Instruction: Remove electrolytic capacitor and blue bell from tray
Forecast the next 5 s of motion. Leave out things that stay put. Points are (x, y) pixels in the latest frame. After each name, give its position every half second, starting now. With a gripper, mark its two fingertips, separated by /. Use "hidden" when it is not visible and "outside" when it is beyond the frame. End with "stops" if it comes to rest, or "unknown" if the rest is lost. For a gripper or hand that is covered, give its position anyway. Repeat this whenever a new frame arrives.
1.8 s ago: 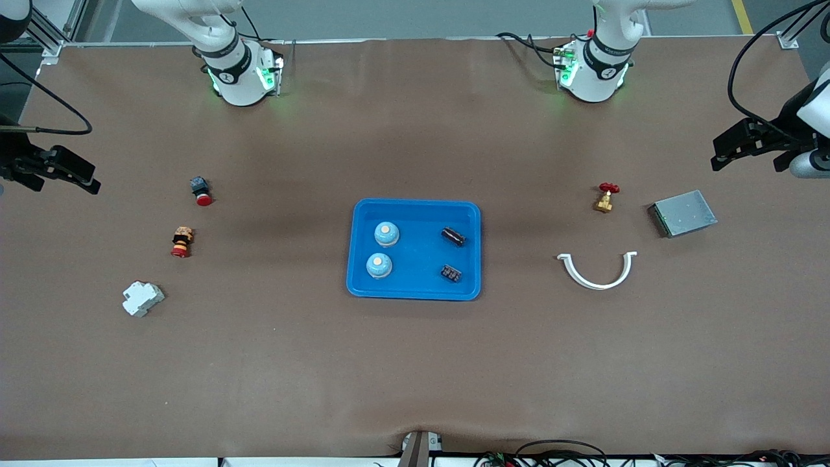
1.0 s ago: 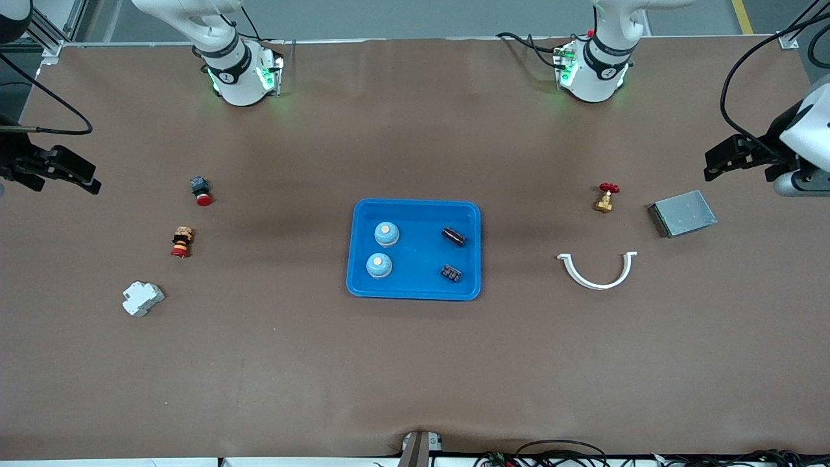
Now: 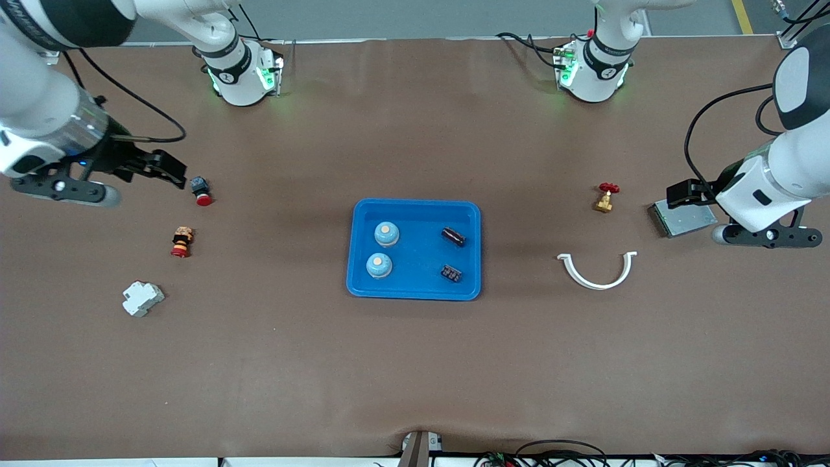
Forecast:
robot's left gripper: (671, 205)/(722, 207) (636, 221)/(681, 218) (546, 266)/(583, 254) (480, 265)/(510, 245) (450, 260)/(470, 238) (453, 254)/(467, 233) (452, 246)/(461, 230) (453, 240)/(459, 230) (467, 257)/(473, 246) (536, 258)/(544, 247) (596, 261)/(605, 252)
robot's right gripper: (137, 178)/(185, 184) (211, 186)/(257, 194) (269, 207)/(309, 216) (325, 226)/(362, 233) (351, 233)/(387, 234) (354, 241)/(388, 237) (363, 242)/(397, 238) (370, 236)/(403, 232) stops

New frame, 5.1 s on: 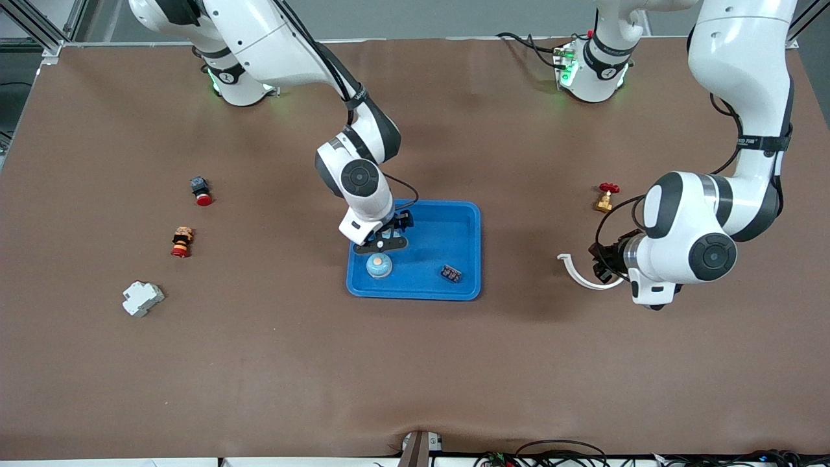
light blue bell: (386, 233) (386, 233) (367, 231) (347, 228) (286, 226) (223, 230) (202, 243) (202, 253) (205, 263) stops
robot's left gripper: (598, 262)/(607, 252) (596, 253)/(605, 244) (592, 257)/(601, 249) (591, 265)/(604, 254) (586, 275)/(612, 251) (594, 279)/(622, 254) (555, 281)/(582, 254) (501, 284)/(524, 256) (460, 284)/(477, 258) (448, 283)/(462, 262) (448, 278)/(457, 266)
robot's right gripper: (371, 233)/(402, 228) (376, 233)/(398, 230) (376, 233)/(398, 230) (353, 221)/(377, 219) (271, 223)/(296, 214) (203, 229)/(227, 216) (186, 248)/(208, 234) (193, 257)/(214, 244) (192, 266)/(213, 254) (194, 269)/(215, 257) (189, 272)/(216, 257)

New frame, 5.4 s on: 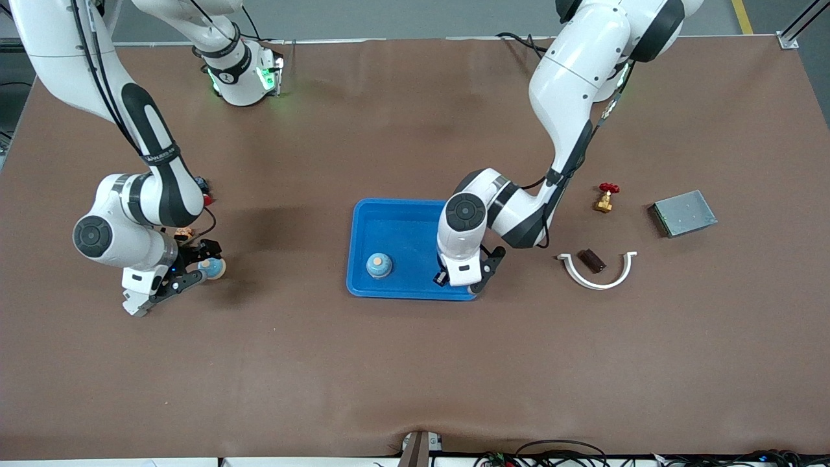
black capacitor with grey markings: (447, 275) (449, 279) (494, 289) (560, 303) (578, 303) (566, 299) (561, 296) stops
robot's left gripper: (447, 278)/(454, 268) (445, 283)/(452, 273) (496, 297)/(505, 286) (561, 306)/(570, 296) (580, 301)/(590, 292) (565, 295)/(574, 286) (562, 291)/(572, 283) (562, 291)/(571, 283) (553, 298)/(578, 277) (553, 301)/(579, 278) (568, 310)/(596, 286)
robot's right gripper: (186, 273)/(217, 256) (225, 253)/(261, 250) (256, 245)/(290, 255) (313, 249)/(345, 265) (343, 261)/(372, 278) (354, 265)/(385, 279) (357, 264)/(388, 277) (360, 263)/(391, 275) (365, 265)/(394, 277) (370, 268)/(391, 276) (366, 262)/(388, 271)

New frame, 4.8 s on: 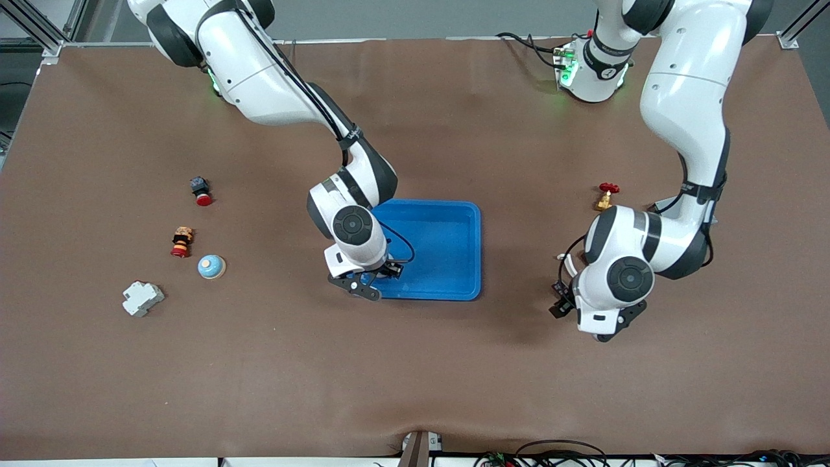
light blue bell: (379, 266) hidden (256, 264) (218, 278) (229, 278) (239, 276) (245, 274) stops
robot's left gripper: (559, 306)/(586, 283) (609, 301)/(642, 276) (652, 245)/(693, 219) (670, 239)/(714, 216) (698, 236)/(748, 221) (713, 232)/(762, 220) (715, 209)/(767, 201) (714, 185)/(767, 178) (707, 171)/(760, 164) stops
robot's right gripper: (369, 266)/(390, 274) (334, 261)/(359, 266) (236, 277)/(263, 272) (206, 290)/(231, 281) (222, 289)/(245, 280) (233, 284)/(255, 276) (238, 283)/(260, 274) (241, 282)/(262, 273) (240, 283)/(263, 273) (233, 284)/(265, 271) (222, 260)/(258, 251)

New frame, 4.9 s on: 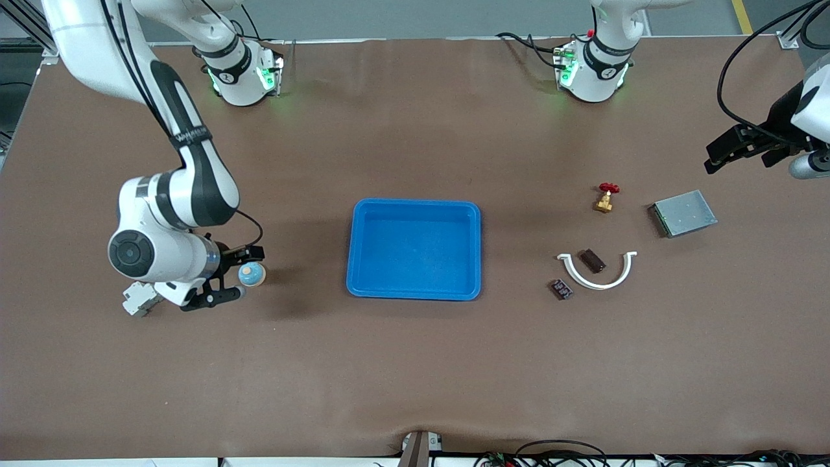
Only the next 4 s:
robot's right gripper: (224, 266)/(259, 257) (196, 225)/(235, 219) (149, 191)/(192, 190) (107, 185)/(153, 187) (64, 194)/(112, 198) (46, 177)/(95, 182) (48, 175)/(97, 179) (50, 174)/(100, 178) (42, 168)/(93, 170)

